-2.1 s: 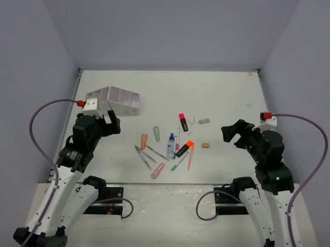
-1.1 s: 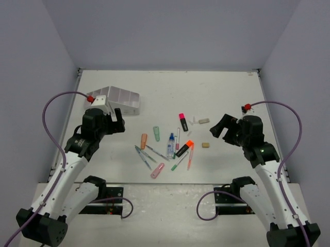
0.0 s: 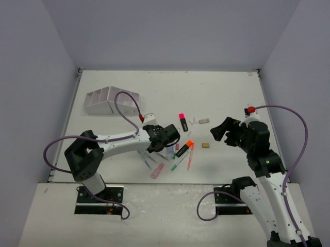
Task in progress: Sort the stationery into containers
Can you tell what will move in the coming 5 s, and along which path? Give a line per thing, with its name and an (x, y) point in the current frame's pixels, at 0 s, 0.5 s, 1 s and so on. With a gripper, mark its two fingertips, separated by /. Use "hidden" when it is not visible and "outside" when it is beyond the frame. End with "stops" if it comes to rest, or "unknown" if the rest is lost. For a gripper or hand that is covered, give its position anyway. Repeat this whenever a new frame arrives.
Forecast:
purple pen: (157, 153) (157, 153) (158, 153) (159, 149) (158, 144) (153, 140) (147, 142) (142, 146) (141, 146) (140, 145) (156, 144)
clear pen cap: (194, 119) (194, 119) (194, 119) (194, 119) (194, 119) (194, 119) (194, 119) (194, 119) (194, 119) (192, 117) (183, 110)
robot's left gripper: (151, 144)/(158, 142) (154, 150)/(159, 148) (155, 152)/(158, 151) (159, 150)/(159, 150) (158, 148)/(159, 147) (153, 139)/(154, 139) (143, 144)/(144, 144) (142, 145)/(143, 145) (142, 145)/(142, 145) (139, 144)/(139, 144) (160, 145)/(160, 145)
robot's right gripper: (212, 129)/(226, 133) (209, 130)/(223, 133) (209, 130)/(223, 133) (209, 130)/(223, 132) (206, 127)/(219, 130) (196, 107)/(204, 109) (193, 111)/(199, 112) (193, 117)/(197, 118) (194, 119)/(196, 120) (194, 116)/(195, 116) (184, 108)/(185, 108)

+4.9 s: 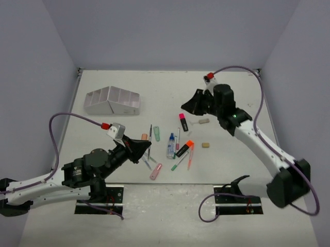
purple pen: (150, 143) (180, 148) (186, 146) (188, 147) (188, 147) (189, 147) (189, 148) (189, 147) (189, 145) (189, 141) (193, 137)
clear pen cap: (182, 108) (189, 117) (192, 124) (192, 124) (192, 125) (193, 125) (193, 125) (193, 125) (193, 126) (193, 126) (196, 123)
robot's left gripper: (150, 141)/(151, 142) (182, 146)/(182, 146) (186, 145)/(187, 145) (188, 146)/(189, 146) (188, 146)/(189, 146) (189, 146)/(189, 146) (189, 146)/(190, 147) (189, 146)/(189, 147) (189, 145)/(189, 145) (190, 141)/(190, 142) (193, 139)/(193, 139)
robot's right gripper: (183, 106)/(184, 106) (189, 119)/(189, 118) (192, 124)/(192, 123) (192, 124)/(192, 124) (191, 125)/(192, 124) (193, 125)/(193, 124) (194, 125)/(194, 124) (193, 125)/(193, 125) (193, 126)/(193, 125) (192, 126)/(192, 125) (191, 128)/(192, 127)

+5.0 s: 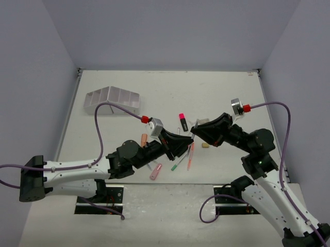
purple pen: (193, 137) (193, 137) (193, 137) (194, 139) (194, 140) (194, 140) (192, 140) (192, 140) (191, 140) (193, 136) (191, 127)
robot's left gripper: (193, 139)/(193, 139) (194, 136)/(198, 141) (198, 141)/(198, 142) (199, 143)/(199, 144) (199, 145)/(199, 145) (198, 144)/(198, 144) (195, 142)/(195, 142) (196, 143)/(196, 143) (193, 142)/(193, 142) (198, 138)/(199, 138) (199, 135)/(200, 135)
robot's right gripper: (191, 128)/(192, 127) (191, 129)/(192, 128) (192, 129)/(192, 128) (192, 131)/(195, 123) (194, 121)/(197, 117) (195, 121)/(195, 120) (194, 121)/(194, 120) (193, 122)/(193, 121) (191, 123)/(191, 122) (191, 118)/(192, 117) (186, 122)/(188, 120)

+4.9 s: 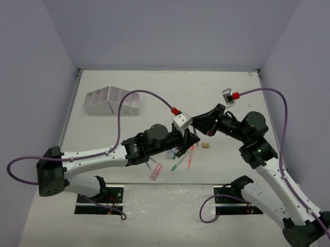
purple pen: (195, 131) (181, 115) hidden hidden hidden hidden hidden hidden hidden hidden hidden
robot's left gripper: (199, 137)/(199, 137) (183, 111)/(183, 111) (122, 71)/(122, 71) (111, 89)/(111, 89) (107, 94)/(117, 88) (101, 84)/(113, 76) (122, 121)/(135, 117) (137, 149)/(147, 147) (143, 157)/(148, 155) (141, 159)/(143, 158) (134, 160)/(135, 159)
robot's right gripper: (187, 121)/(188, 120) (202, 107)/(214, 107) (210, 110)/(225, 112) (205, 117)/(219, 117) (202, 118)/(216, 118) (198, 119)/(212, 119) (186, 131)/(195, 129) (175, 144)/(185, 141) (185, 139)/(196, 137) (186, 140)/(197, 137) (188, 139)/(198, 136)

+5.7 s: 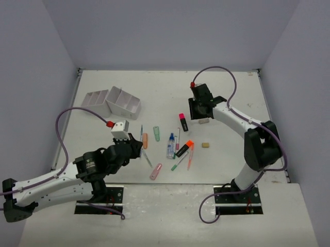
blue pen: (141, 142) (140, 140) (139, 139) (150, 142) (174, 150) (181, 149) (184, 148) (185, 147) (188, 142) (191, 133) (194, 134)
clear pen cap: (191, 123) (191, 123) (191, 123) (192, 115) (191, 116) (192, 127) (192, 129) (192, 129) (193, 127) (195, 119) (197, 120)
robot's left gripper: (141, 142)/(141, 142) (139, 138)/(140, 138) (138, 139)/(139, 139) (147, 141)/(147, 142) (176, 150)/(176, 150) (181, 151)/(181, 151) (183, 150)/(183, 151) (182, 148)/(183, 148) (187, 144)/(187, 144) (191, 138)/(191, 138) (198, 133)/(201, 141)
robot's right gripper: (192, 117)/(197, 117) (189, 120)/(193, 119) (189, 122)/(191, 122) (193, 115)/(193, 115) (193, 112)/(193, 112) (192, 124)/(193, 124) (192, 127)/(192, 126) (192, 127)/(192, 126) (193, 125)/(193, 124) (191, 131)/(192, 127) (191, 130)/(191, 129)

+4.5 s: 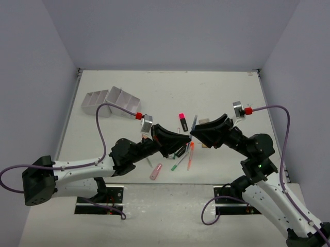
blue pen: (191, 133) (194, 134) (194, 136) (194, 139) (193, 143) (193, 143) (192, 141) (191, 135) (187, 120) hidden hidden
clear pen cap: (195, 119) (197, 120) hidden hidden hidden hidden hidden hidden (180, 106) hidden hidden
robot's left gripper: (190, 137)/(190, 138) (197, 133)/(200, 142) (202, 139)/(203, 140) (200, 145)/(200, 145) (200, 147)/(200, 148) (200, 146)/(200, 147) (196, 144)/(197, 144) (199, 140)/(200, 141) (200, 131)/(200, 132) (149, 82)/(150, 82) (107, 82)/(107, 82)
robot's right gripper: (191, 130)/(192, 126) (191, 130)/(191, 129) (191, 131)/(191, 129) (194, 126)/(198, 119) (193, 123)/(194, 122) (191, 123)/(191, 123) (191, 123)/(192, 123) (188, 120)/(189, 120) (188, 122)/(194, 116) (219, 109)/(233, 111) (214, 116)/(230, 117)

